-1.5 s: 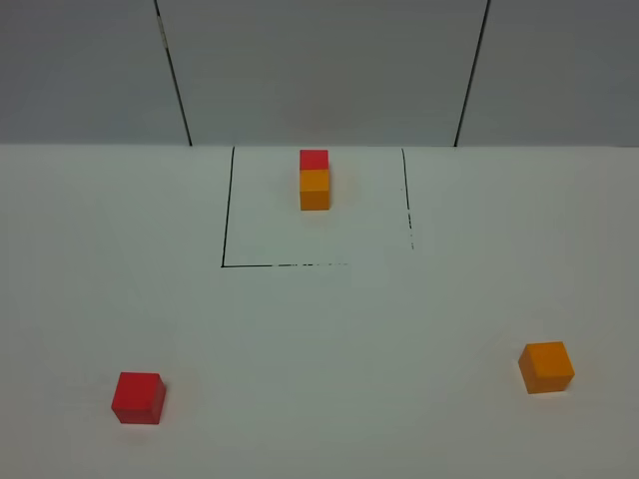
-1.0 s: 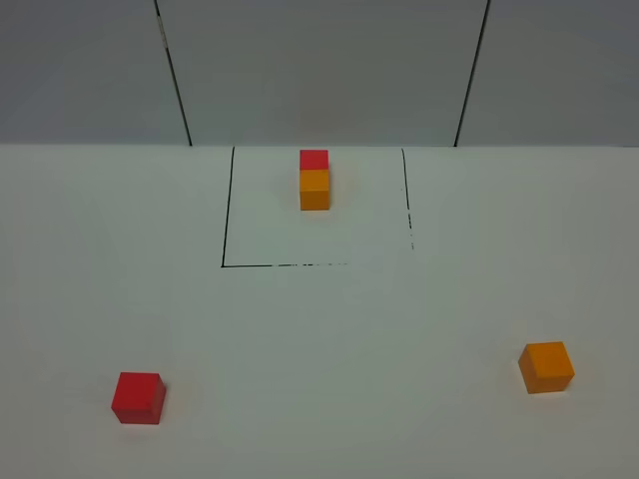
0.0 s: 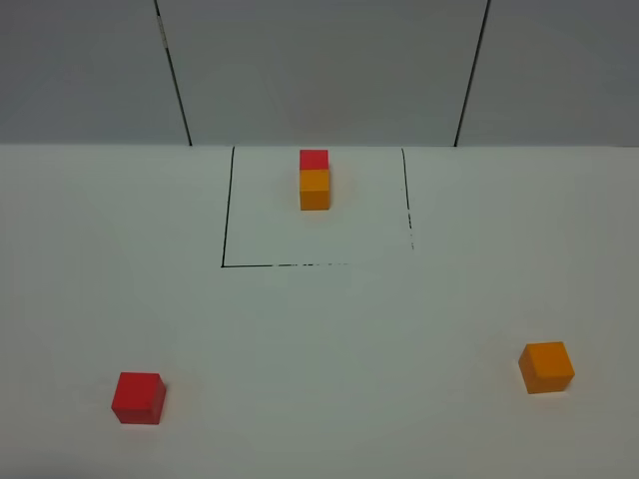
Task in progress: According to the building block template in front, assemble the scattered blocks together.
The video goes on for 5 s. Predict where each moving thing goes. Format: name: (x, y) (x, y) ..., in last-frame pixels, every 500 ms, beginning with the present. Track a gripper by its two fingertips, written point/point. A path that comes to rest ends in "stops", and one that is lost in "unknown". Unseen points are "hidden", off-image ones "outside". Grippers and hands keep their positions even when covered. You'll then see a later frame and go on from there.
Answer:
left gripper: outside outside (0, 375)/(66, 378) (25, 379)/(104, 382) (67, 390)/(153, 393) (93, 402)/(177, 405) (95, 404)/(178, 406) (96, 406)/(177, 409) (98, 420)/(178, 423) (99, 427)/(176, 430) (103, 420)/(174, 424)

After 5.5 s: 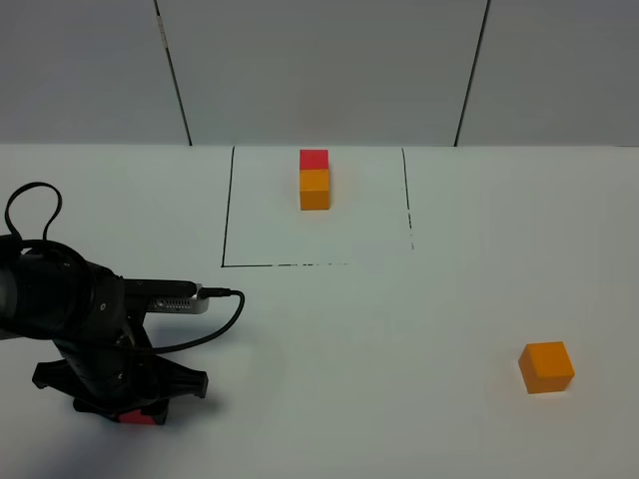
red cube: (139, 399) (136, 358) (190, 312) (260, 307) (318, 308) (331, 321) (337, 327) stops
left gripper: (116, 419)/(161, 422) (114, 365)/(152, 382) (182, 317)/(197, 351) (252, 308)/(255, 347) (308, 307)/(309, 346) (322, 321)/(323, 359) (327, 320)/(328, 367) (319, 293)/(320, 358) (249, 212)/(284, 266) (65, 201)/(123, 241) (0, 254)/(8, 284)

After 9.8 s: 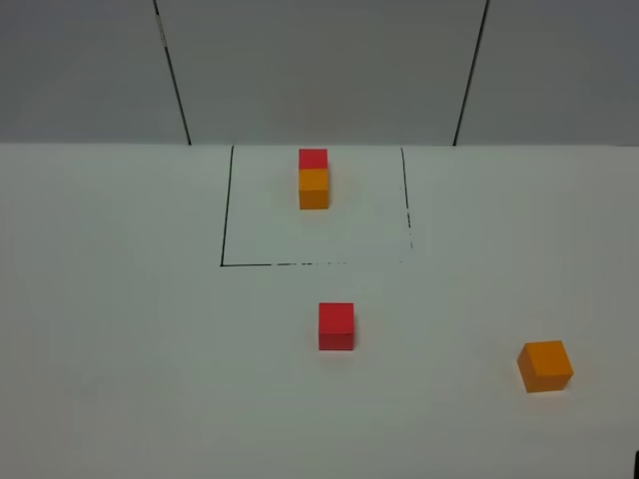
orange cube: (546, 367) (546, 367) (546, 367) (546, 367) (546, 367) (546, 367) (546, 367) (548, 367) (520, 325) (465, 299) (426, 314)
right gripper: outside outside outside (499, 388)/(593, 375) (501, 388)/(593, 377) (501, 390)/(591, 380) (509, 392)/(591, 381) (525, 394)/(581, 384) (505, 359)/(536, 336) (471, 340)/(480, 304) (438, 354)/(439, 316)

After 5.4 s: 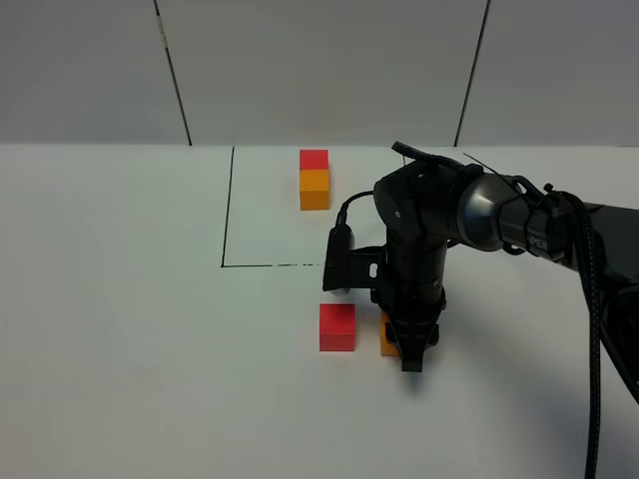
orange cube: (398, 332) (390, 329) (382, 328) (380, 327) (380, 327) (380, 327) (377, 326) (374, 324) (371, 327) stops
right gripper: (411, 369)/(409, 331) (403, 369)/(402, 331) (396, 370)/(395, 330) (394, 370)/(393, 331) (394, 371)/(392, 331) (394, 371)/(392, 331) (393, 370)/(390, 331) (390, 369)/(387, 329) (391, 370)/(386, 330) (384, 372)/(383, 327) (365, 374)/(379, 307)

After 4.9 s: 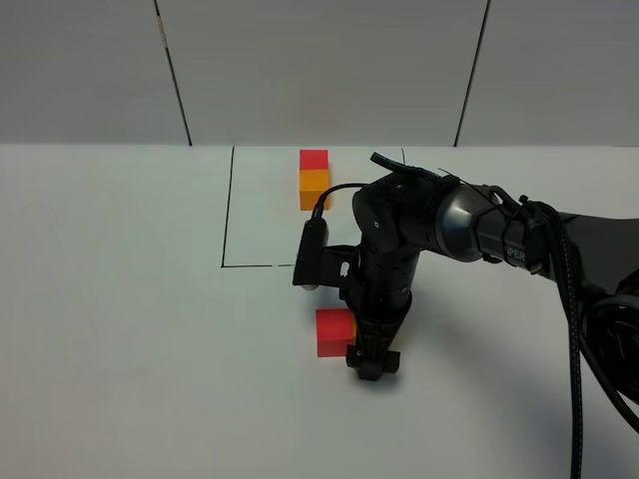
red cube: (334, 332) (334, 332) (334, 332) (334, 332) (334, 332) (334, 332) (334, 332) (334, 332) (334, 333) (326, 327) (313, 305)
orange cube: (369, 328) (369, 328) (369, 328) (369, 328) (369, 328) (369, 328) (369, 328) (369, 328) (368, 332) (360, 335) (345, 323)
right gripper: (369, 377)/(379, 309) (339, 359)/(377, 297) (368, 320)/(424, 271) (412, 275)/(484, 242) (381, 328)/(414, 268) (359, 375)/(371, 301) (353, 374)/(362, 302) (352, 381)/(359, 309) (352, 383)/(357, 325) (334, 373)/(346, 331) (297, 348)/(326, 312)

